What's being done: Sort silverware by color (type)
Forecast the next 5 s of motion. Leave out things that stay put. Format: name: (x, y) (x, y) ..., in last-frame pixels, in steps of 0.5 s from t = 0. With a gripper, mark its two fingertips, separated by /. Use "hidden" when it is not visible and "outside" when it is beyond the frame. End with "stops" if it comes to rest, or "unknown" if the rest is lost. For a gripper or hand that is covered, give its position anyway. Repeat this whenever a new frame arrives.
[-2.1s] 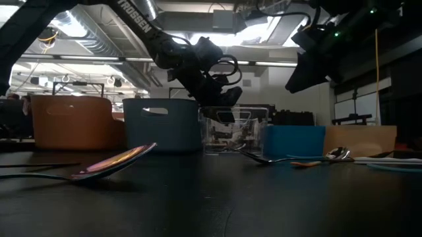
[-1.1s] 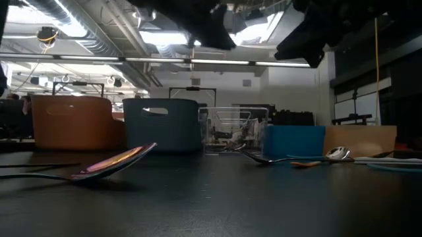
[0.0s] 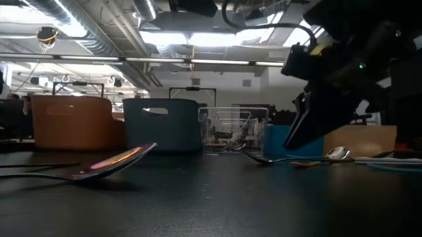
silver fork: (281, 159) (281, 159) (281, 159) (281, 159) (277, 153) (264, 123) (251, 94) (248, 93) (247, 100) (247, 107) (248, 110)
robot's left gripper: (214, 15)/(216, 11) (214, 14)/(216, 10) (214, 14)/(216, 10) (212, 13)/(213, 8) outside outside (109, 51)/(106, 46) (103, 78)/(100, 74) (106, 76)/(103, 72) stops
robot's right gripper: (284, 150)/(282, 149) (288, 157)/(286, 155) (293, 161)/(290, 159) (294, 173)/(291, 171) (290, 171)/(289, 170) (283, 166)/(283, 166) (230, 102)/(230, 102) (200, 59)/(200, 59) (224, 89)/(224, 90) (238, 109)/(238, 109) (240, 117)/(240, 117)

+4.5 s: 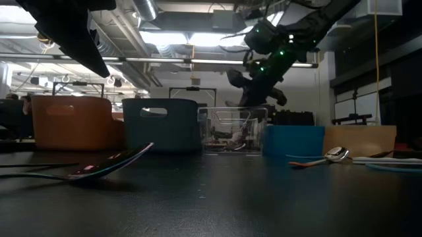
silver fork: (247, 107) (248, 110) (248, 112) (247, 118) (238, 134) (237, 136) (234, 142) (233, 146) stops
robot's left gripper: (108, 76)/(105, 72) (108, 76)/(106, 72) (108, 76)/(105, 72) (108, 76)/(106, 72) (108, 76)/(106, 72) (108, 75)/(106, 72) (102, 77)/(99, 72) outside outside outside outside
robot's right gripper: (238, 109)/(238, 109) (240, 117)/(240, 117) (236, 114)/(236, 114) (235, 116)/(235, 116) (229, 131)/(229, 131) (228, 131)/(230, 131) (228, 131)/(231, 132) (231, 134)/(234, 135) (229, 133)/(232, 135) (229, 132)/(232, 133) (228, 130)/(230, 131)

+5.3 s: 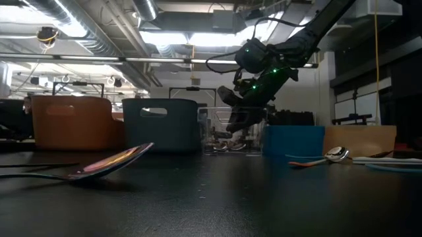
blue-handled spoon: hidden hidden hidden hidden hidden (158, 62) (209, 30) (222, 26) (228, 27) (231, 29) (231, 30)
robot's left gripper: outside outside outside outside outside (159, 68)/(159, 68) (220, 26)/(219, 26) (226, 28)/(226, 28) (229, 34)/(229, 35) (233, 38)/(233, 39) (234, 37)/(233, 38)
robot's right gripper: (226, 130)/(229, 131) (225, 119)/(227, 120) (241, 84)/(243, 85) (278, 59)/(279, 60) (284, 44)/(285, 46) (273, 53)/(274, 56) (238, 40)/(239, 45) (222, 37)/(224, 42) (219, 46)/(221, 50) (219, 48)/(221, 52) (220, 52)/(222, 56)

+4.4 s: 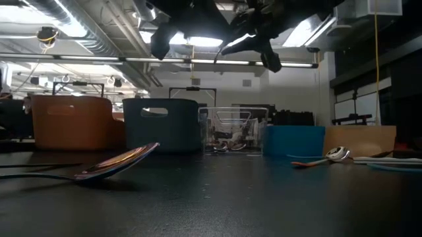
blue-handled spoon: (231, 29) (231, 29) (231, 30) (231, 30) (230, 27) (229, 26) (229, 26) (228, 27) (227, 32) (218, 40) (217, 41)
robot's left gripper: (233, 38)/(233, 38) (234, 37)/(233, 38) (234, 39)/(234, 39) (234, 39)/(234, 39) (234, 31)/(233, 32) (233, 30)/(233, 30) (233, 30)/(233, 30) (232, 32)/(232, 32) (229, 36)/(229, 37) (219, 49)/(219, 50) (218, 51)/(218, 52)
robot's right gripper: (219, 47)/(221, 52) (220, 52)/(222, 57) (220, 52)/(222, 56) (220, 52)/(222, 56) (220, 48)/(222, 52) (220, 44)/(222, 49) (223, 51)/(225, 56) (223, 58)/(225, 62) (216, 66)/(225, 81) (214, 59)/(224, 77) (211, 58)/(221, 75)

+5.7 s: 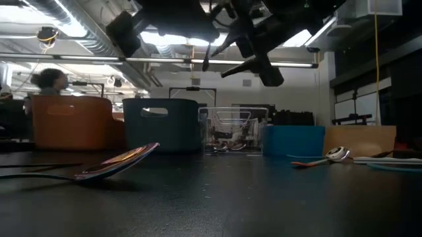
blue-handled spoon: (212, 33) (218, 29) (222, 26) (223, 27) (223, 28) (234, 45) (265, 81) (285, 113) hidden hidden hidden
robot's left gripper: (215, 40)/(215, 40) (222, 33)/(222, 34) (226, 30)/(225, 31) (227, 30)/(225, 33) (226, 24)/(224, 27) (225, 25)/(222, 28) (225, 35)/(223, 37) (225, 37)/(224, 40) (225, 40)/(224, 42) (215, 55)/(214, 56) (168, 90)/(168, 89)
robot's right gripper: (211, 56)/(220, 73) (206, 41)/(215, 61) (207, 45)/(214, 60) (208, 50)/(209, 51) (208, 49)/(208, 49) (213, 49)/(213, 49) (244, 71)/(244, 71) (269, 108)/(269, 108) (273, 130)/(273, 130) (275, 133)/(275, 133) (273, 132)/(277, 134)

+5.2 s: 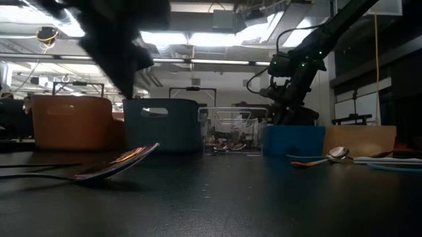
slim dark metal utensil: (34, 165) (34, 165) (34, 165) (34, 165) (34, 165) (31, 165) (35, 162) (116, 142) (156, 116) (196, 90) (220, 74)
robot's left gripper: (132, 98)/(130, 96) (86, 87)/(78, 84) (100, 90)/(74, 87) (35, 114)/(9, 115) (1, 168)/outside outside outside (111, 147)/(111, 147) (229, 83)/(229, 84) (239, 54)/(239, 53) (224, 75)/(224, 75)
robot's right gripper: (273, 132)/(277, 134) (273, 132)/(277, 134) (273, 132)/(277, 134) (273, 132)/(277, 134) (273, 132)/(277, 133) (272, 131)/(277, 133) (270, 127)/(274, 129) (267, 96)/(271, 99) (265, 63)/(267, 68) (270, 38)/(271, 42) (268, 42)/(270, 45)

